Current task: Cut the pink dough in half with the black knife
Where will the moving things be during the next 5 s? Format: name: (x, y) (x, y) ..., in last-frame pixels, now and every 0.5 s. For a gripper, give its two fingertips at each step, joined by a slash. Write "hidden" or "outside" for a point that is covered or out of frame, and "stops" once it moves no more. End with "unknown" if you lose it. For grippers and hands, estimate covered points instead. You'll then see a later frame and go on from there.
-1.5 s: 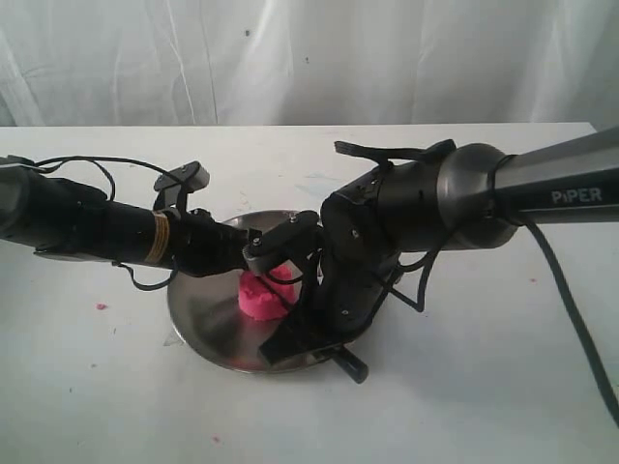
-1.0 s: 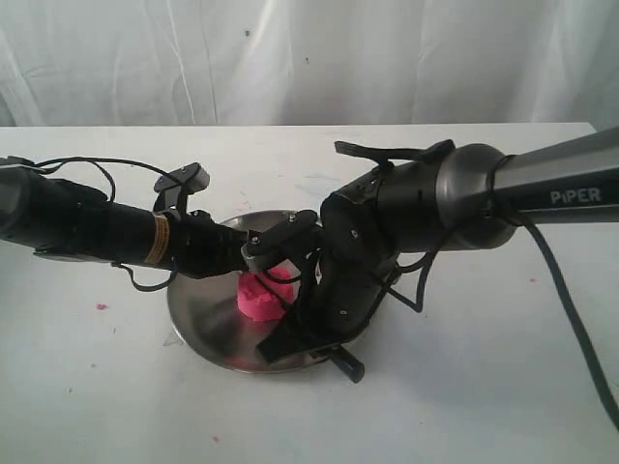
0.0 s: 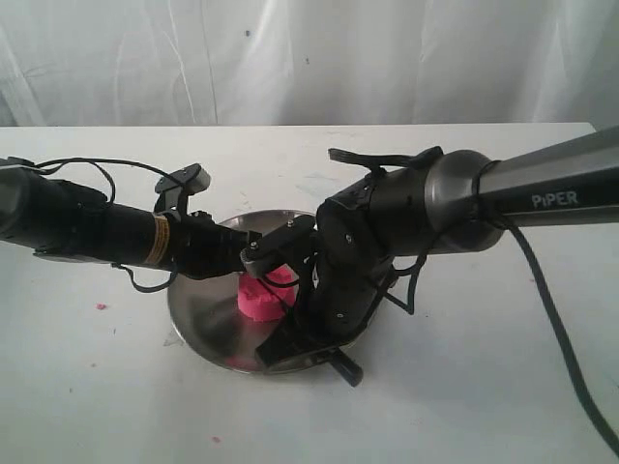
black knife: (306, 325) (303, 321) (300, 318) (311, 321) (317, 322) (318, 323) (316, 324) (308, 334) (311, 334) (320, 313) (311, 285)
pink dough piece: (259, 299) (258, 299) (257, 299) (260, 300) (262, 301) (262, 301) (263, 301) (259, 307) (252, 311) stops
pink dough piece: (279, 284) (278, 283) (277, 282) (284, 283) (288, 283) (290, 282) (293, 281) (302, 285) (304, 286) (306, 285) (310, 286)
round metal plate: (274, 291) (274, 291) (274, 291) (276, 293) (278, 294) (279, 295) (279, 295) (281, 300) stops
robot's left gripper: (261, 261)/(264, 261) (262, 262)/(264, 261) (262, 262)/(264, 261) (269, 251)/(271, 250) (269, 235)/(271, 234) (254, 204)/(256, 204) (254, 199)/(256, 198) (255, 199)/(258, 198) (256, 197)/(258, 197) (247, 140)/(249, 139) (232, 83)/(235, 82)
robot's right gripper: (312, 355)/(325, 346) (311, 352)/(324, 343) (306, 344)/(318, 335) (325, 350)/(337, 340) (330, 354)/(342, 344) (341, 344)/(352, 334) (330, 351)/(342, 342) (311, 372)/(324, 363) (318, 370)/(330, 361) (342, 353)/(354, 343) (317, 310)/(331, 303)

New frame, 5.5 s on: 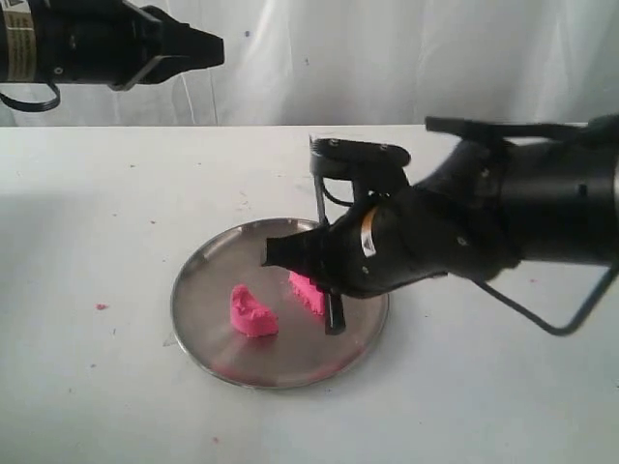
black knife: (326, 242) (339, 283) (342, 301) (348, 303) (360, 292) (358, 298) (349, 302) (345, 301) (335, 299) stops
robot's right gripper: (315, 279)/(331, 280) (319, 309)/(333, 316) (322, 326)/(336, 334) (327, 322)/(339, 331) (337, 310)/(348, 320) (338, 316)/(349, 325) (328, 320)/(340, 328) (326, 319)/(341, 330) (332, 275)/(347, 281) (342, 210)/(342, 210) (379, 226)/(379, 226)

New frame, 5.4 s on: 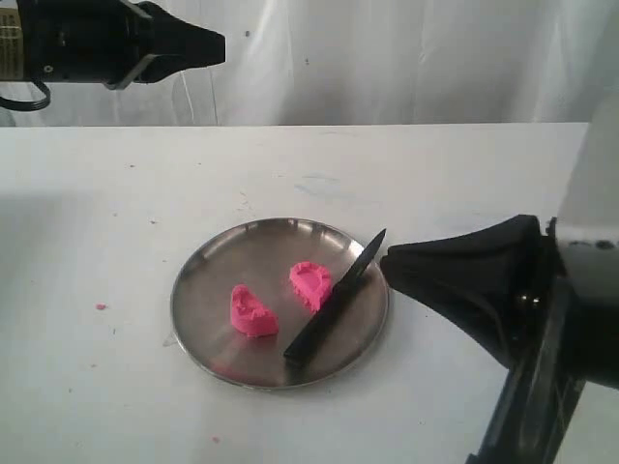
robot's left gripper: (221, 53)/(224, 52) (221, 52)/(224, 52) (221, 52)/(224, 52) (221, 52)/(224, 52) (221, 52)/(224, 52) (221, 53)/(224, 52) (223, 67)/(226, 66) outside (141, 179)/(143, 175) (59, 305)/(62, 306) outside
robot's right gripper: (386, 270)/(386, 270) (511, 393)/(511, 393) (539, 425)/(539, 425) (557, 416)/(557, 416) stops

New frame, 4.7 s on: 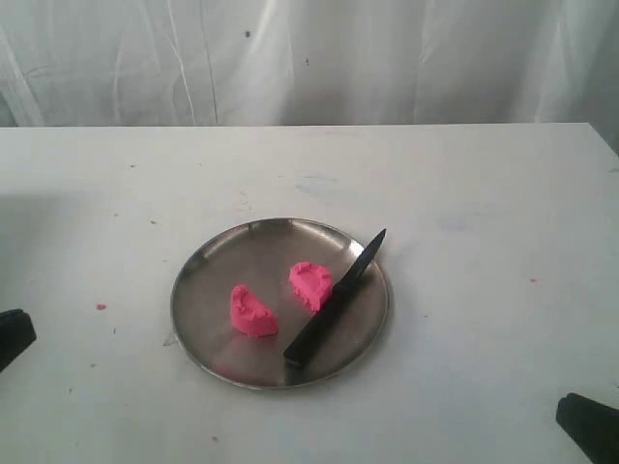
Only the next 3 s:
robot's left gripper: (30, 328)/(33, 330) outside outside outside stops

